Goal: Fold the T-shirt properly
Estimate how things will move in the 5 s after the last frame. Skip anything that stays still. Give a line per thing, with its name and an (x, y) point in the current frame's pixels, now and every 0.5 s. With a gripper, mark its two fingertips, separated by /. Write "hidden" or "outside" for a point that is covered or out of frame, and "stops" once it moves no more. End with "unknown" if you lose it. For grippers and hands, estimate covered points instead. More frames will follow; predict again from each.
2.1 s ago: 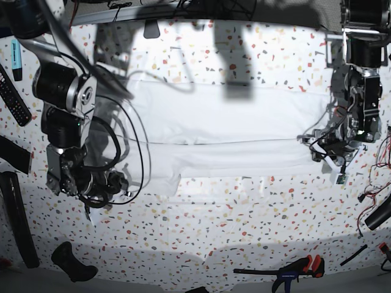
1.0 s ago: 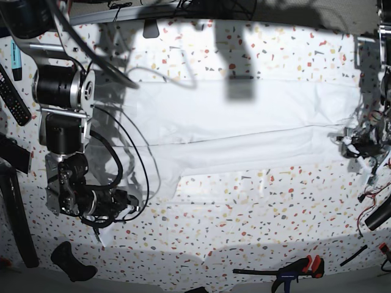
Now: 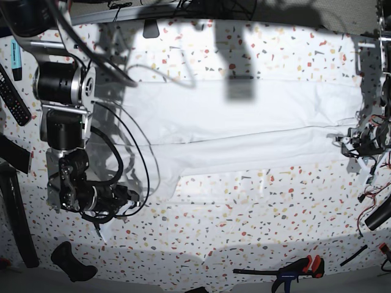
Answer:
white T-shirt: (206, 131) (208, 129) (210, 127) (205, 116) (205, 115) (201, 113) (200, 107) (202, 101) stops
robot's left gripper: (342, 153)/(341, 153) (337, 169)/(336, 169) (326, 151)/(325, 151) (335, 115)/(335, 114) (342, 115)/(341, 114) (336, 124)/(335, 124) (335, 90)/(334, 90) (341, 88)/(340, 87) outside/(372, 88) outside/(369, 121) (335, 93)/(315, 84)
robot's right gripper: (140, 212)/(139, 212) (137, 201)/(136, 201) (116, 150)/(115, 151) (103, 122)/(102, 123) (92, 131)/(91, 131) (81, 145)/(80, 145) (88, 131)/(87, 131) (87, 123)/(86, 124) (55, 126)/(42, 133) (83, 166)/(67, 172) (108, 121)/(96, 125)

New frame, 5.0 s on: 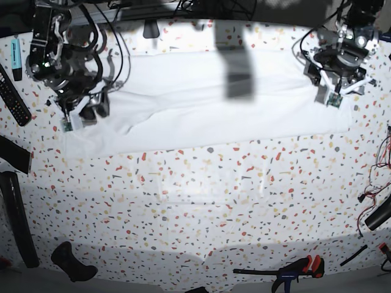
white T-shirt: (203, 101) (204, 122) (204, 132) (204, 132) (204, 132) (204, 132) (204, 130) (219, 132) (211, 133) (198, 134) (192, 133)
robot's left gripper: (335, 93)/(315, 84) (338, 119)/(319, 112) (346, 145)/(327, 139) (365, 179)/(347, 174) (355, 151)/(342, 149) (345, 135)/(332, 135) (338, 129)/(332, 129) (359, 147)/(356, 147) (310, 171)/(308, 169) (245, 153)/(242, 150) (222, 151)/(218, 149)
robot's right gripper: (108, 121)/(96, 125) (107, 138)/(96, 141) (89, 155)/(76, 160) (89, 158)/(74, 165) (100, 124)/(86, 133) (106, 110)/(92, 121) (107, 110)/(92, 121) (109, 115)/(93, 126) (111, 121)/(95, 134) stops

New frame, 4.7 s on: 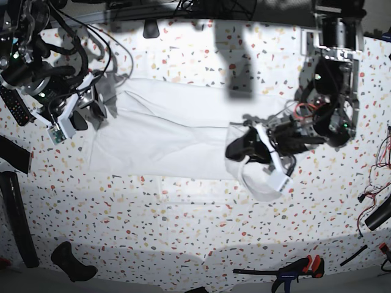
robot's left gripper: (230, 155)/(227, 152) (220, 155)/(213, 150) (216, 170)/(207, 163) (291, 202)/(280, 191) (285, 172)/(273, 163) (255, 146)/(243, 137) (231, 136)/(219, 124) (319, 186)/(310, 183) (306, 184)/(296, 182) (265, 163)/(256, 159) (246, 148)/(237, 143)

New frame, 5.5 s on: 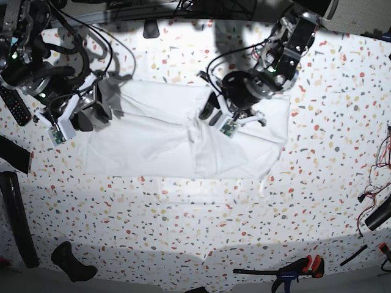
white T-shirt: (185, 130) (185, 126) (185, 126) (199, 148) (200, 147) stops
robot's left gripper: (202, 107)/(195, 101) (184, 153)/(175, 142) (222, 146)/(213, 140) (248, 169)/(240, 165) (231, 207)/(221, 202) (218, 186)/(209, 182) (195, 172)/(187, 168) (186, 223)/(168, 213) (240, 201)/(222, 188) (292, 181)/(274, 171) (302, 160)/(285, 151)
robot's right gripper: (116, 122)/(100, 135) (116, 122)/(100, 135) (116, 122)/(100, 135) (116, 122)/(100, 135) (117, 123)/(100, 137) (117, 125)/(100, 139) (116, 126)/(99, 141) (116, 141)/(90, 162) (85, 163)/(63, 164) (101, 153)/(86, 150) (123, 153)/(108, 150)

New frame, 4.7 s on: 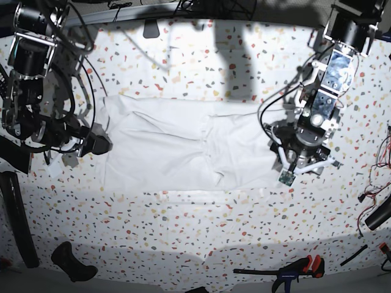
white T-shirt: (200, 145) (202, 145) (217, 150) (233, 155) (244, 157) (250, 156) (250, 156) (250, 156) (257, 155) (261, 155) (274, 150)
robot's left gripper: (296, 172)/(279, 162) (302, 161)/(285, 151) (298, 160)/(280, 151) (269, 159)/(251, 150) (293, 173)/(274, 163) (352, 182)/(333, 174) (355, 143)/(338, 139) (311, 148)/(294, 144) (308, 149)/(292, 144) (374, 158)/(357, 152) outside/(384, 160)
robot's right gripper: (105, 151)/(90, 148) (126, 153)/(113, 150) (127, 151)/(125, 151) (210, 170)/(208, 171) (269, 188)/(267, 189) (270, 188)/(268, 190) (272, 188)/(270, 190) (273, 190)/(270, 191) (307, 167)/(305, 169) (312, 162)/(310, 165) (342, 147)/(334, 159)

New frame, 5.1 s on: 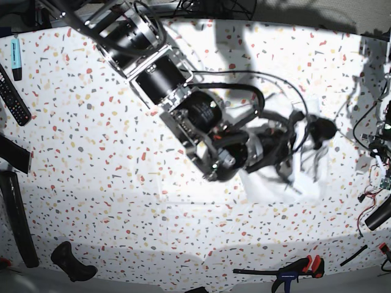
white T-shirt: (277, 148) (282, 141) (282, 142) (283, 140) (283, 140) (283, 140) (283, 140) (284, 140) (284, 141) (289, 145) (294, 147)
robot's left gripper: outside/(384, 160) outside/(384, 160) outside/(384, 160) outside/(383, 163) outside/(378, 196) (319, 225)/(296, 213) (221, 199)/(199, 181) (254, 190)/(234, 177) (282, 172)/(264, 160) (292, 152)/(277, 141) (317, 208)/(297, 200)
robot's right gripper: (347, 132)/(340, 144) (352, 134)/(346, 149) (363, 137)/(357, 150) (357, 102)/(355, 116) (291, 260)/(281, 269) (160, 269)/(150, 274) (150, 266)/(140, 271) (153, 251)/(143, 255) (154, 236)/(145, 240) (185, 223)/(175, 227) (212, 232)/(201, 238)

